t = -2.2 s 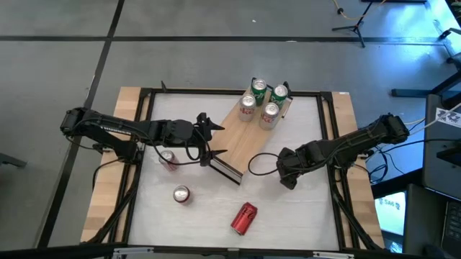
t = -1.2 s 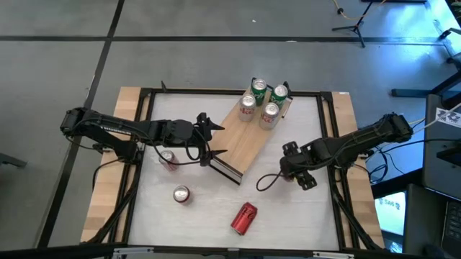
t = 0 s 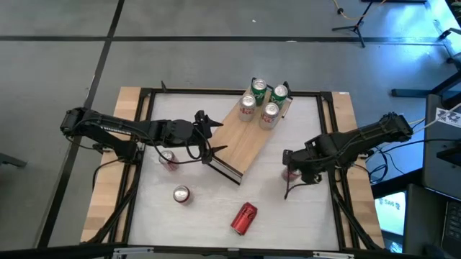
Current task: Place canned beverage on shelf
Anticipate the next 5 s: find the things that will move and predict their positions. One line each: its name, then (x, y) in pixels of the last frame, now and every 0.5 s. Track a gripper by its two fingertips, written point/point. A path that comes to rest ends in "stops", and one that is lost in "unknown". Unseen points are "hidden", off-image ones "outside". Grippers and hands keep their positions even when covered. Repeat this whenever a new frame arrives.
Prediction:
robot's right gripper: (310, 167)/(292, 164) (303, 165)/(286, 165) (303, 169)/(285, 169) (303, 172)/(285, 172) (303, 175)/(285, 172) (301, 176)/(283, 173) (304, 175)/(286, 172) (301, 169)/(284, 166) (300, 171)/(286, 167) (298, 177)/(289, 165) (294, 181)/(295, 167)

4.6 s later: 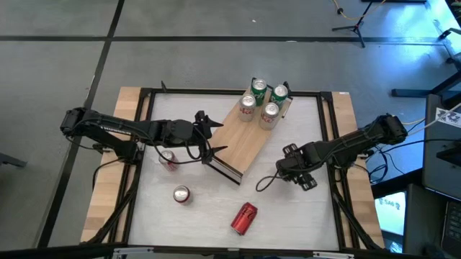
red soda can: (289, 173) (289, 173) (289, 173) (286, 175) (283, 176) (279, 169) (272, 157) (267, 142) (263, 130) (259, 133) (258, 134)
robot's right gripper: (297, 178)/(290, 165) (293, 181)/(295, 167) (291, 181)/(294, 167) (288, 181)/(291, 168) (287, 183)/(289, 170) (285, 185)/(287, 171) (280, 173)/(282, 158) (273, 147)/(277, 134) (268, 137)/(274, 124) (264, 139)/(269, 126) (264, 140)/(268, 127)

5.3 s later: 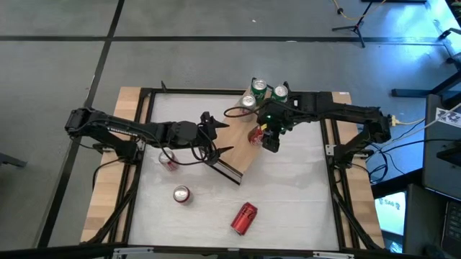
robot's left gripper: (229, 126)/(233, 146) (229, 126)/(234, 146) (229, 126)/(234, 146) (229, 126)/(234, 146) (229, 126)/(234, 146) (230, 126)/(234, 146) (233, 126)/(237, 146) (234, 126)/(240, 145) (239, 126)/(244, 142) (244, 131)/(248, 144) (246, 128)/(250, 139)
robot's right gripper: (263, 140)/(267, 127) (263, 140)/(267, 127) (263, 140)/(267, 127) (263, 140)/(267, 127) (262, 143)/(268, 125) (265, 143)/(271, 126) (280, 134)/(288, 115) (279, 141)/(289, 124) (275, 146)/(283, 129) (273, 148)/(281, 130) (272, 150)/(279, 132)

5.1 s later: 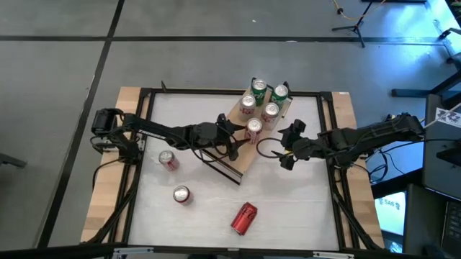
robot's left gripper: (246, 128)/(250, 139) (240, 127)/(244, 138) (225, 123)/(228, 136) (205, 123)/(209, 142) (189, 122)/(193, 140) (175, 133)/(179, 150) (165, 140)/(171, 156) (164, 145)/(167, 163) (165, 145)/(167, 163) (165, 147)/(166, 165) (168, 148)/(168, 166)

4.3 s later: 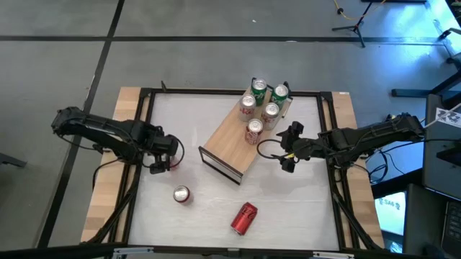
red soda can: (169, 160) (169, 160) (169, 160) (169, 160) (169, 160) (170, 159) (172, 157) (173, 149) (181, 140) (195, 130) (206, 129)
robot's left gripper: (164, 145)/(165, 164) (166, 148)/(166, 166) (169, 147)/(170, 165) (169, 147)/(170, 165) (169, 149)/(170, 163) (169, 150)/(170, 163) (171, 148)/(172, 161) (171, 140)/(173, 153) (173, 127)/(175, 141) (192, 116)/(193, 131) (207, 120)/(209, 135)

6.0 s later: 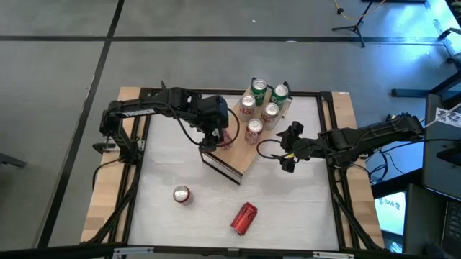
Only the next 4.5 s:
robot's left gripper: (219, 126)/(219, 140) (219, 124)/(220, 139) (221, 126)/(222, 140) (222, 125)/(222, 141) (223, 125)/(224, 141) (224, 123)/(224, 142) (223, 122)/(223, 141) (222, 119)/(222, 139) (187, 105)/(193, 125) (182, 122)/(190, 140)

